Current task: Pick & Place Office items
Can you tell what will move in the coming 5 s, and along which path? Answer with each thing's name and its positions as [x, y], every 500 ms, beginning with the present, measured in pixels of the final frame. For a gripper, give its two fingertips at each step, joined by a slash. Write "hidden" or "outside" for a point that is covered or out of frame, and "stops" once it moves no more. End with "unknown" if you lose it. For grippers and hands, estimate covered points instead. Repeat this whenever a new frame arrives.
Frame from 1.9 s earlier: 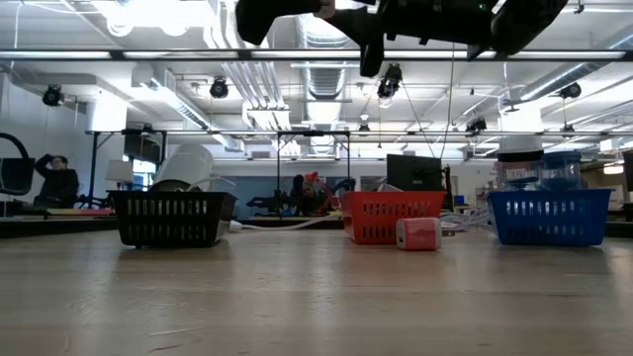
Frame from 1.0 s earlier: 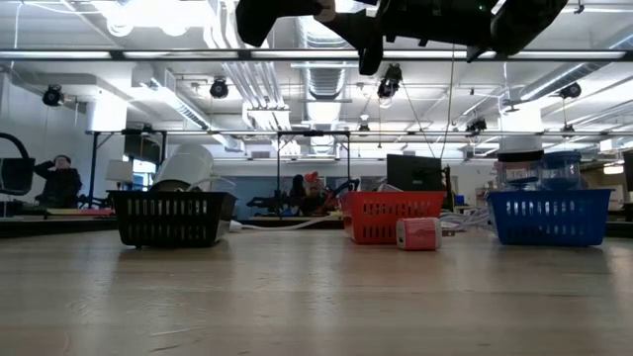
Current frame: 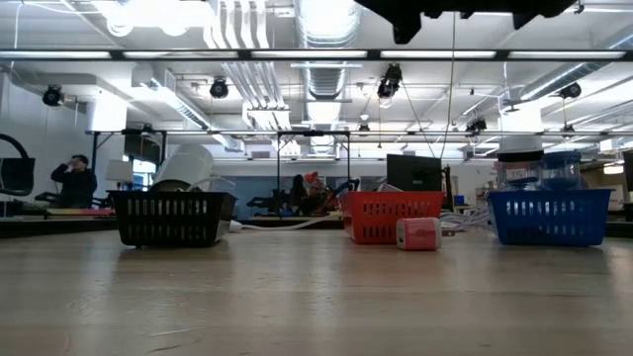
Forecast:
white charger plug: hidden hidden [175, 43] [165, 66] [158, 94] [159, 89] [163, 31] [162, 25] [162, 58] [169, 111] [166, 169]
robot's left gripper: outside outside [183, 38]/[173, 32] [161, 69]/[148, 62] [157, 98]/[144, 93] [157, 95]/[145, 89] [164, 40]/[157, 30] [159, 29]/[152, 18] [161, 56]/[152, 46] [170, 103]/[162, 98] [171, 162]/[162, 163]
robot's right gripper: outside [414, 20]/[406, 33] [458, 58]/[454, 62] [475, 76]/[473, 77] [479, 80]/[478, 81] stops

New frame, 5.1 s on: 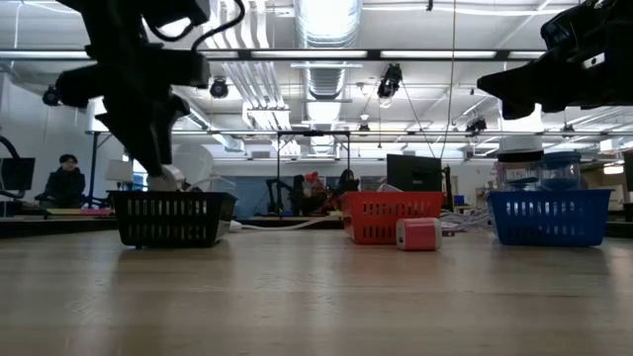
white charger plug: [165, 181] [164, 205] hidden hidden hidden hidden hidden hidden hidden hidden hidden
robot's left gripper: [170, 171]/[160, 172] [167, 195]/[157, 199] [173, 192]/[159, 196] [190, 160]/[179, 161] [198, 67]/[189, 59] [180, 50]/[180, 49] [176, 71]/[176, 71] [173, 95]/[172, 94] stops
robot's right gripper: [479, 83]/[477, 84] [479, 83]/[477, 84] [479, 83]/[477, 84] [479, 86]/[477, 87] [479, 86]/[477, 87] [478, 87]/[477, 88] [475, 90]/[473, 91] [475, 90]/[474, 91] [469, 67]/[468, 68] [442, 61]/[441, 62] [392, 86]/[389, 90]

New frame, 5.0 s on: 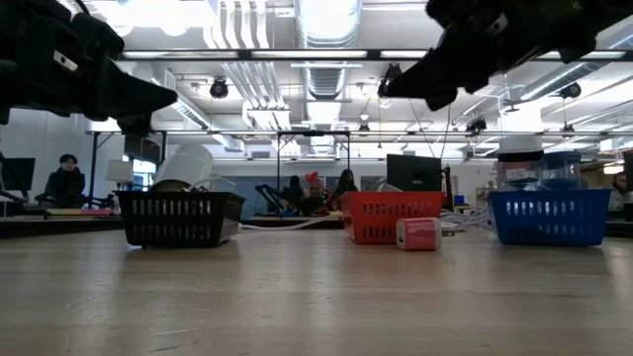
pink charger plug: [419, 234] [419, 234] [419, 234] [420, 234] [420, 235] [428, 206] [447, 132] [466, 57] [494, 20] [507, 41] [507, 47]
robot's left gripper: [176, 98]/[175, 97] [177, 106]/[176, 105] [177, 108]/[176, 108] [177, 108]/[176, 108] [176, 110]/[175, 110] [176, 111]/[175, 111] [176, 112]/[175, 111] [176, 113]/[175, 113] [177, 111]/[176, 110] [178, 111]/[177, 111] [184, 116]/[183, 116]
robot's right gripper: [392, 86]/[389, 90] [377, 129]/[362, 137] [426, 195]/[401, 189] [433, 218]/[412, 207] [434, 255]/[414, 239] [425, 247]/[414, 239] [373, 114]/[363, 119] outside/[424, 10] [490, 12]/[479, 25] [504, 34]/[493, 45] [504, 44]/[492, 54]

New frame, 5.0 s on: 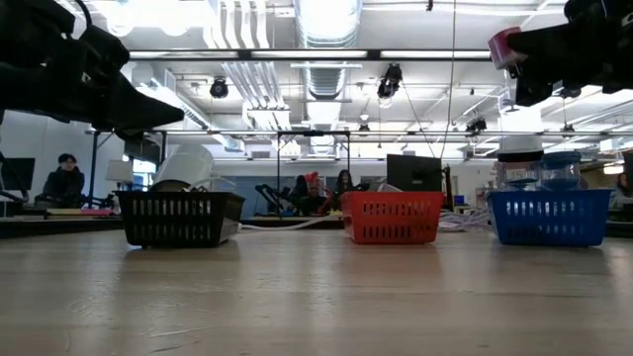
pink charger plug: [507, 47] [503, 55] [500, 59] [500, 47] [485, 19] hidden hidden hidden hidden hidden hidden
robot's left gripper: [184, 116]/[183, 116] [185, 113]/[184, 113] [215, 80]/[215, 79] [273, 46]/[272, 42] [323, 15]/[325, 17] outside outside outside outside outside outside
robot's right gripper: [504, 44]/[492, 54] [498, 52]/[488, 61] [494, 58]/[485, 68] [494, 49]/[485, 60] [488, 15]/[479, 30] outside outside outside outside outside outside

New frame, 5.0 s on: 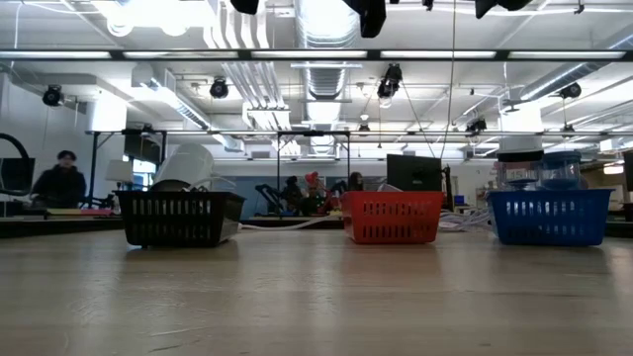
pink charger plug: hidden hidden hidden hidden hidden [161, 93] [158, 101] [160, 116] [163, 132] [167, 148] [170, 169]
robot's left gripper: outside outside outside outside [183, 54]/[175, 46] [169, 99]/[158, 95] [165, 110]/[154, 107] [171, 86]/[164, 79] [173, 92]/[168, 85] [170, 144]/[163, 138] [172, 186]/[164, 184]
robot's right gripper: outside outside outside [454, 7]/[450, 13] [473, 37]/[473, 38] [473, 52]/[473, 53] stops

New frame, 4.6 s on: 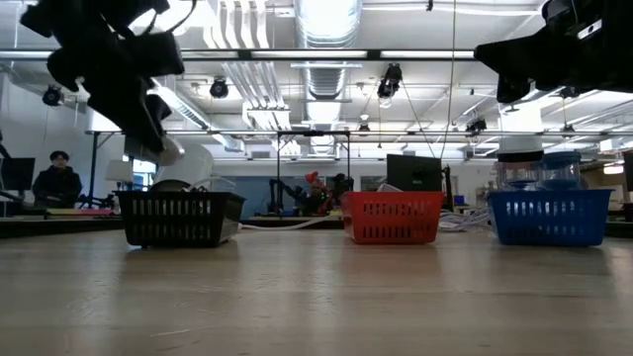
pink charger plug: [167, 151] [170, 173] [173, 195] hidden hidden hidden hidden hidden hidden hidden hidden
robot's left gripper: [170, 153]/[161, 148] [171, 193]/[162, 193] [178, 199]/[166, 199] [185, 169]/[173, 166] [183, 71]/[179, 67] [153, 37]/[152, 37] [152, 38]/[152, 38] [150, 60]/[150, 60] [150, 66]/[150, 66] [150, 82]/[150, 82] [152, 84]/[152, 84]
robot's right gripper: [473, 53]/[473, 53] [473, 53]/[473, 53] [473, 53]/[473, 53] [473, 53]/[473, 53] [473, 55]/[473, 55] [470, 60]/[470, 60] [479, 48]/[479, 48] [497, 70]/[497, 70] [496, 81]/[496, 81] stops

